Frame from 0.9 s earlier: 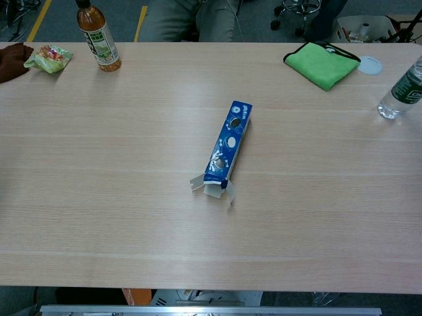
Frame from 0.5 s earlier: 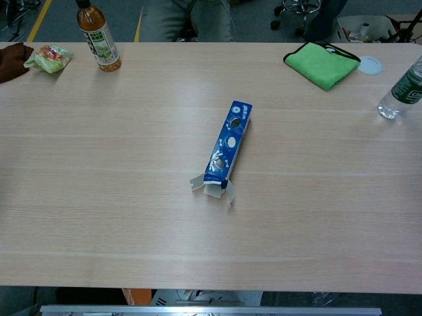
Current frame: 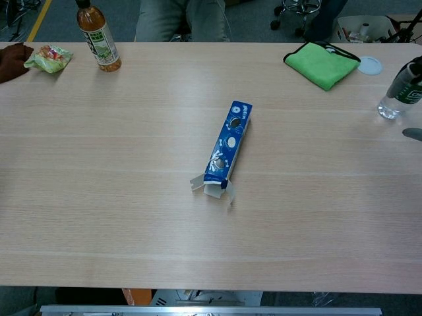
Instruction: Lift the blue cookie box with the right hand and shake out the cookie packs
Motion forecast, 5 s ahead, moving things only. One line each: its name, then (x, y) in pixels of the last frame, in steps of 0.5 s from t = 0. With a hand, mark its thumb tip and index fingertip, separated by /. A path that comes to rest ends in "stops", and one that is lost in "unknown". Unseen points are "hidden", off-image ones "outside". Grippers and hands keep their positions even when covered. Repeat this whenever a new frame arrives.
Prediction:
blue cookie box: (228, 145) (228, 145) (228, 145) (228, 145) (230, 144) (236, 133) (255, 117) (281, 105) (288, 103) (293, 99) (294, 92)
dark blue cookie pack: (220, 166) (220, 166) (220, 166) (220, 166) (221, 165) (223, 153) (242, 141) (264, 163) (263, 190) stops
right robot hand: (404, 132)/(389, 95) (321, 139)/(284, 93) (263, 144)/(215, 103) (247, 155)/(198, 124) (249, 149)/(216, 129) (256, 131)/(228, 111) (275, 107)/(246, 89) (300, 88)/(269, 75) (305, 86)/(274, 75) (311, 83)/(280, 72) (312, 76)/(281, 64)

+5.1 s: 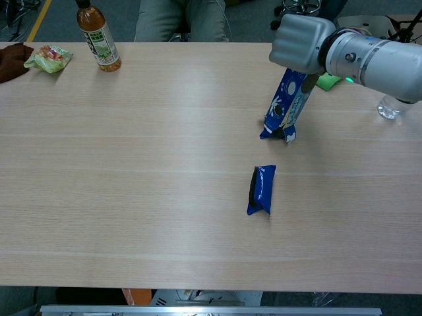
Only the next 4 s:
blue cookie box: (294, 91) (274, 70) (257, 52) (239, 81) (244, 120) (257, 146) stops
blue printed cookie pack: (280, 119) (256, 118) (241, 111) (238, 110) stops
right robot hand: (312, 74)/(280, 63) (298, 58)/(265, 40) (285, 39)/(249, 15) (265, 71)/(229, 47) (270, 109)/(230, 80) (297, 109)/(244, 61) (337, 90)/(297, 38) outside outside

